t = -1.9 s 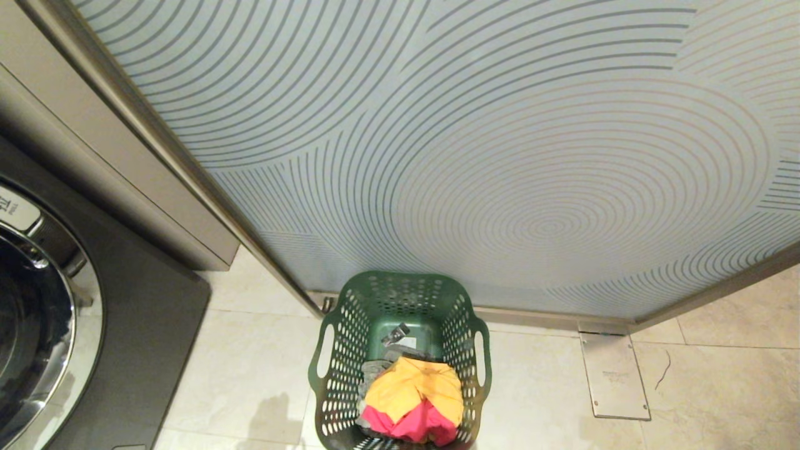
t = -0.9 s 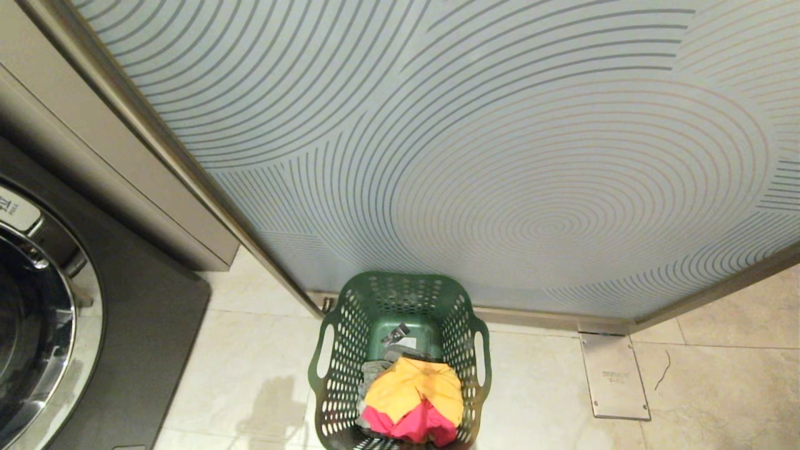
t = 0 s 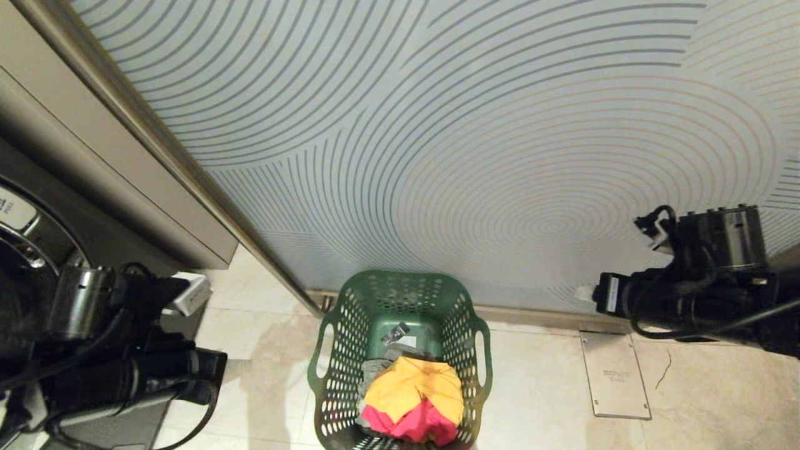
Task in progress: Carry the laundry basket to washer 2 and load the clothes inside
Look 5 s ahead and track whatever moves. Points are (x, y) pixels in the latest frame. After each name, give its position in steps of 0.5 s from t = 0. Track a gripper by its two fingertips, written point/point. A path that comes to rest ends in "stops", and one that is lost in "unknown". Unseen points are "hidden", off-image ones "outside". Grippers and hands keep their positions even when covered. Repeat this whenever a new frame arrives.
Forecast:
robot's left gripper: (217, 358)/(249, 365) (232, 374)/(278, 384) (245, 375)/(292, 386) (248, 378)/(295, 390) (262, 374)/(308, 385) (273, 379)/(318, 391) (291, 365)/(336, 376) (313, 368)/(355, 375) (330, 368)/(371, 373) (344, 374)/(385, 380) (358, 382)/(400, 389)
robot's right gripper: (579, 290)/(596, 294) (511, 314)/(549, 320) (483, 318)/(525, 326) (454, 314)/(495, 322) (447, 330)/(490, 339) (440, 328)/(481, 344) (437, 330)/(479, 345) (436, 333)/(479, 348) (429, 338)/(472, 352) (428, 341)/(472, 355) (430, 346)/(472, 358)

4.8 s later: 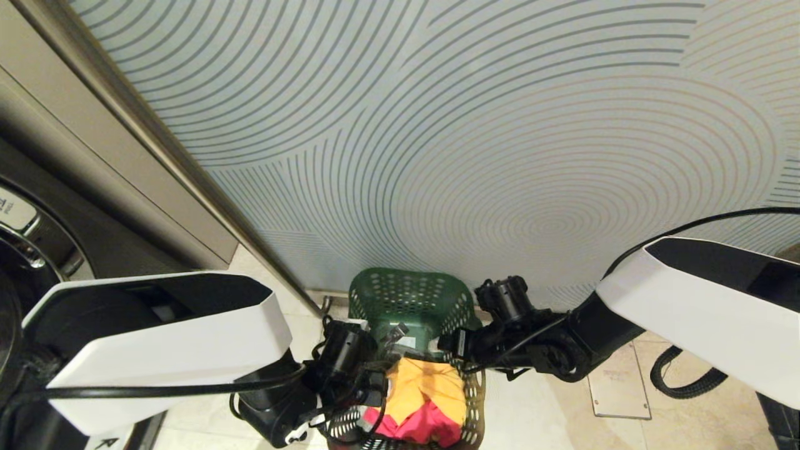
green laundry basket with clothes: (408, 364) (410, 364) (412, 364) (414, 364) (416, 363) (418, 363) (418, 363) (417, 364) (415, 369) (413, 375) (413, 381)
robot's left gripper: (352, 379)/(394, 386) (364, 379)/(406, 386) (375, 379)/(398, 382) (386, 383)/(390, 384) (393, 384)/(396, 385) (396, 384)/(400, 384) (392, 396)/(396, 397) (398, 405)/(402, 406) (402, 409)/(407, 410) (402, 414)/(407, 415) (402, 416)/(407, 418)
robot's right gripper: (429, 345)/(473, 358) (430, 348)/(473, 361) (441, 352)/(463, 359) (452, 355)/(455, 355) stops

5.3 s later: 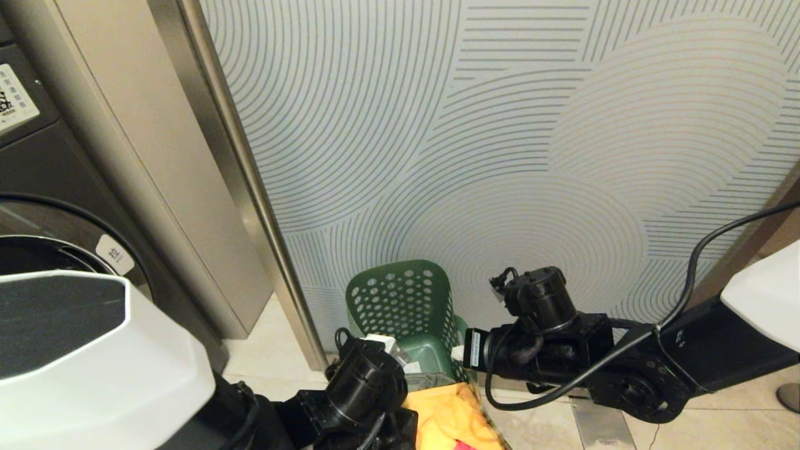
green laundry basket with clothes: (414, 386) (415, 393) (418, 399) (418, 403) (419, 407) stops

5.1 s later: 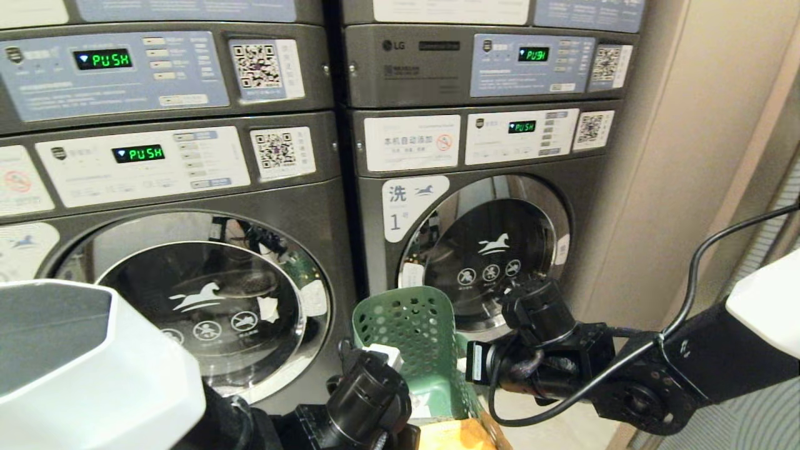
green laundry basket with clothes: (421, 413) (421, 414) (421, 415) (423, 416) (424, 416) (425, 416) (432, 411) (444, 404) (456, 396) (474, 382) (489, 370)
robot's left gripper: (402, 426)/(407, 427) (402, 426)/(406, 428) (401, 427)/(405, 428) (401, 427)/(406, 429) (401, 428)/(406, 430) (403, 426)/(407, 428) (410, 418)/(415, 419) (419, 409)/(424, 411) (433, 398)/(438, 399) (455, 385)/(460, 387) (472, 376)/(476, 377)
robot's right gripper: (459, 361)/(462, 362) (458, 364)/(462, 364) (458, 364)/(461, 365) (460, 368)/(464, 369) (461, 369)/(464, 369) (461, 368)/(465, 368) (468, 360)/(472, 360) (481, 348)/(485, 349) (494, 341)/(497, 341) (513, 332)/(517, 332) (526, 325)/(529, 326)

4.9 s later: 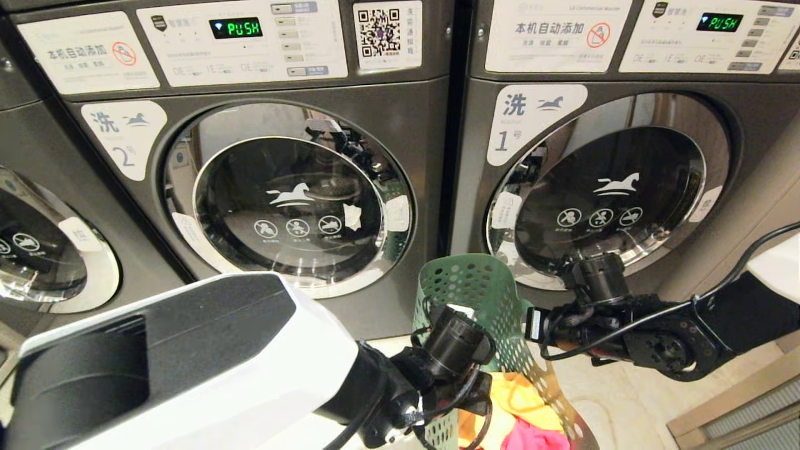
green laundry basket with clothes: (488, 371) (497, 364) (500, 359) stops
robot's left gripper: (470, 377)/(474, 378) (482, 374)/(487, 376) (489, 372)/(493, 373) (489, 376)/(493, 377) (489, 376)/(493, 378) (488, 377)/(492, 378) (478, 374)/(500, 381) (449, 375)/(492, 390) (425, 367)/(472, 383) (409, 342)/(463, 353) (358, 334)/(417, 339)
robot's right gripper: (524, 326)/(528, 326) (534, 324)/(537, 325) (541, 326)/(544, 327) (541, 326)/(544, 327) (542, 328)/(546, 329) (542, 328)/(546, 328) (536, 324)/(548, 327) (527, 320)/(562, 328) (531, 324)/(576, 331) (538, 333)/(590, 337) (522, 321)/(570, 325)

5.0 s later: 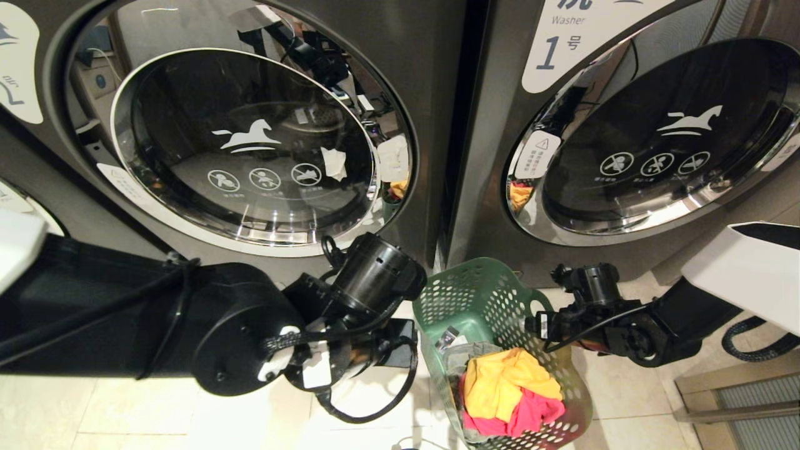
green laundry basket with clothes: (499, 357) (499, 357) (504, 356) (508, 353) (511, 346) (521, 340) (530, 335) stops
robot's left gripper: (358, 334)/(417, 339) (345, 324)/(405, 326) (343, 323)/(403, 325) (343, 323)/(404, 324) (344, 322)/(405, 323) (347, 318)/(408, 320) (348, 319)/(409, 320) (348, 320)/(408, 319) (347, 322)/(406, 321) (334, 312)/(393, 308) (224, 305)/(271, 289)
robot's right gripper: (522, 321)/(570, 325) (528, 308)/(551, 310) (535, 305)/(539, 305) (550, 305)/(554, 305) (565, 299)/(569, 299) (581, 295)/(585, 295) (577, 302)/(581, 302) (576, 303)/(580, 303) (575, 306)/(591, 306) (568, 304)/(606, 303) (607, 300)/(647, 300)

